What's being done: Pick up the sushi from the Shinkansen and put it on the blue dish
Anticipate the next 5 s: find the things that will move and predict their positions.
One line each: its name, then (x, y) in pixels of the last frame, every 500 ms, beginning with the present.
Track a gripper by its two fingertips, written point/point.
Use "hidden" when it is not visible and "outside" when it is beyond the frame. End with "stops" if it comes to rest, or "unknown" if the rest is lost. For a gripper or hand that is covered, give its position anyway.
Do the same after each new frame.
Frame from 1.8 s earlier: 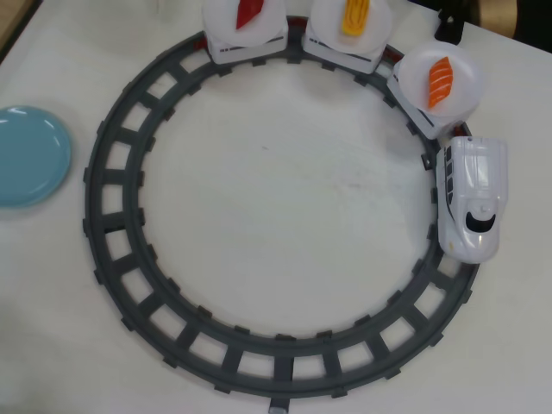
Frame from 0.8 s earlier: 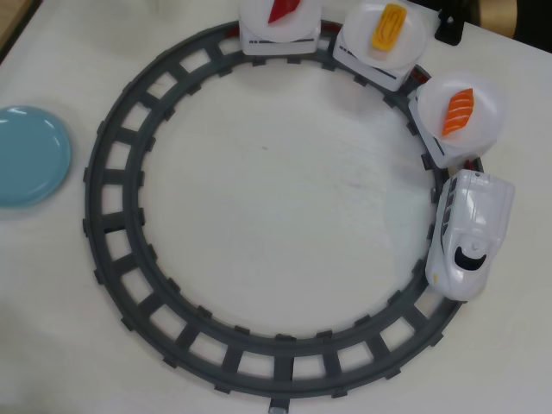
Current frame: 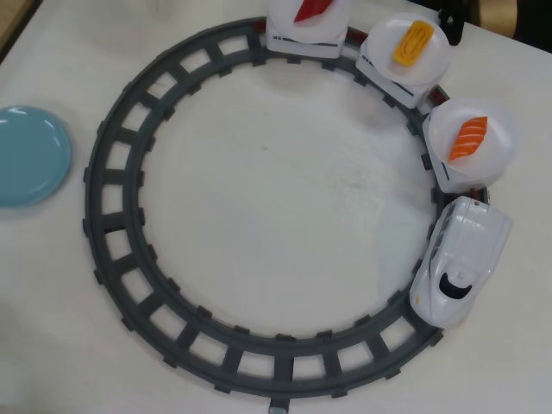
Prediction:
orange salmon sushi: (469, 139) (474, 156) (474, 174) (475, 192) (474, 210) (470, 228) (464, 245) (456, 263) (446, 279) (432, 294) (417, 308)
yellow egg sushi: (413, 43) (427, 55) (439, 70) (451, 84) (462, 99) (471, 115) (478, 133) (483, 152) (486, 170) (485, 189) (483, 209)
red tuna sushi: (317, 3) (335, 6) (353, 13) (371, 19) (389, 26) (404, 35) (419, 47) (434, 59) (446, 73) (456, 90) (466, 107)
white toy Shinkansen engine: (460, 261) (451, 279) (439, 294) (427, 309) (414, 323) (398, 335) (379, 345) (360, 354) (338, 361) (315, 362) (292, 363)
white robot gripper: outside outside outside outside outside outside outside outside (66, 265)/(38, 319) (110, 279)/(84, 328) (154, 292)/(131, 338)

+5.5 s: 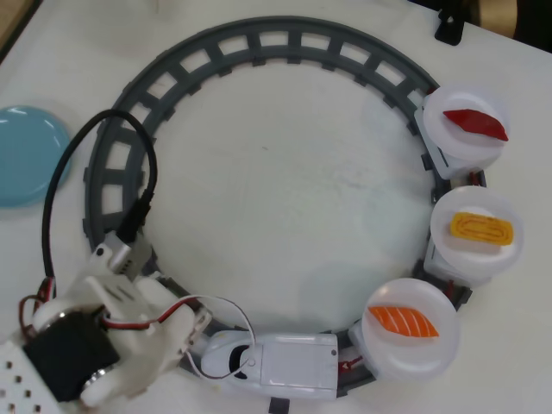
orange salmon sushi: (403, 322) (384, 331) (366, 340) (346, 347) (326, 354) (305, 355) (281, 349) (179, 250) (77, 204) (27, 195) (18, 185)
yellow egg sushi: (481, 229) (474, 248) (467, 267) (456, 284) (443, 301) (429, 316) (417, 325) (400, 336) (380, 346) (359, 355) (336, 359)
red tuna sushi: (476, 124) (481, 143) (486, 162) (489, 182) (489, 203) (486, 222) (483, 235) (477, 254) (469, 272) (459, 289) (444, 305)
white toy Shinkansen engine: (269, 364) (247, 359) (225, 354) (204, 345) (185, 335) (168, 322) (158, 312) (148, 301) (138, 287) (129, 270) (122, 252)
white robot gripper: (198, 306)/(177, 347) (239, 317)/(215, 357) (280, 328)/(254, 367) (288, 341)/(263, 375) (315, 341)/(293, 380) (311, 344)/(294, 368) (287, 340)/(273, 359) (178, 239)/(176, 260) (73, 194)/(78, 216) (23, 184)/(30, 206) (14, 172)/(21, 194)

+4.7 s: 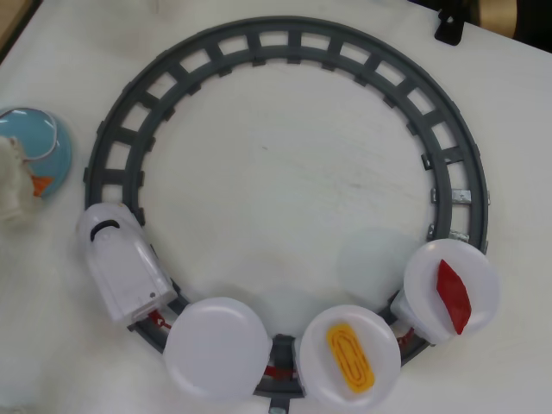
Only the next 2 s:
orange salmon sushi: (21, 191) (16, 182) (12, 173) (9, 166) (9, 166)
yellow egg sushi: (350, 358) (327, 360) (304, 362) (280, 363) (255, 360)
red tuna sushi: (454, 297) (438, 311) (422, 326) (405, 339) (384, 350)
white toy Shinkansen engine: (125, 263) (120, 244) (114, 225) (109, 206) (107, 186)
white robot gripper: (17, 180)/(24, 202) (11, 166)/(19, 188) (5, 152)/(13, 175) (0, 141)/(9, 164) outside

